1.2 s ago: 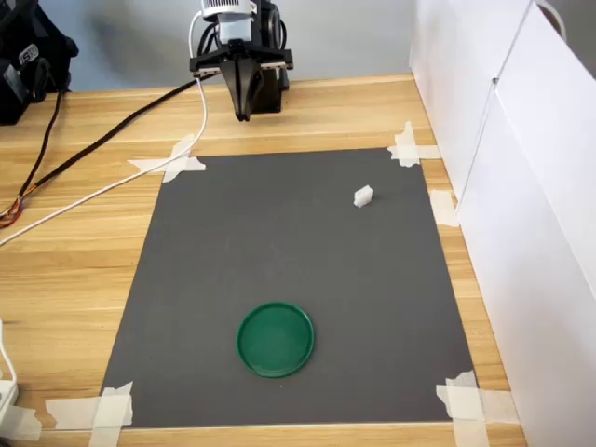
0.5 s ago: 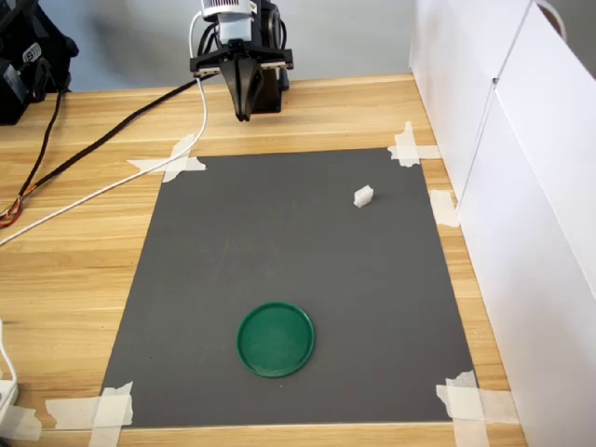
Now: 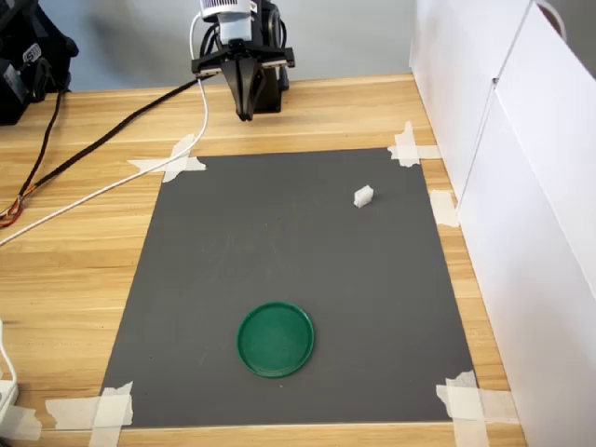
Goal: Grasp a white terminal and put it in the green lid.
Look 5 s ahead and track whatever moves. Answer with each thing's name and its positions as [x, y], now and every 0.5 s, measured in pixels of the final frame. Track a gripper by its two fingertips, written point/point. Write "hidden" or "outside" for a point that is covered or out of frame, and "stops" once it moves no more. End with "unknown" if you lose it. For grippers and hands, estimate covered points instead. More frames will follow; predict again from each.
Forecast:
black robot gripper: [243, 120]/[250, 120] [242, 120]/[249, 119] [261, 134]/[268, 132] [317, 149]/[323, 146] [362, 123]/[367, 119] [365, 126]/[372, 114] [362, 148]/[372, 122] [367, 170]/[374, 143] [358, 197]/[366, 171] [358, 214]/[367, 188] [358, 214]/[367, 192]

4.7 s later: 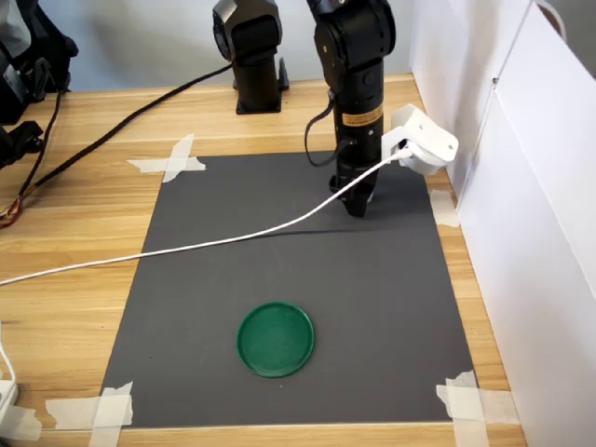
white terminal: [363, 196] [363, 196] [364, 196] [372, 185] [313, 213] [282, 267] [268, 310] [261, 325] [256, 327] stops
black robot gripper: [357, 216]/[367, 190] [359, 213]/[367, 193] [359, 210]/[367, 196] [368, 198]/[376, 185] [306, 230]/[321, 213] [275, 286]/[292, 268] [261, 329]/[280, 309] [253, 344]/[278, 318] [251, 318]/[279, 293] [250, 242]/[265, 237] outside

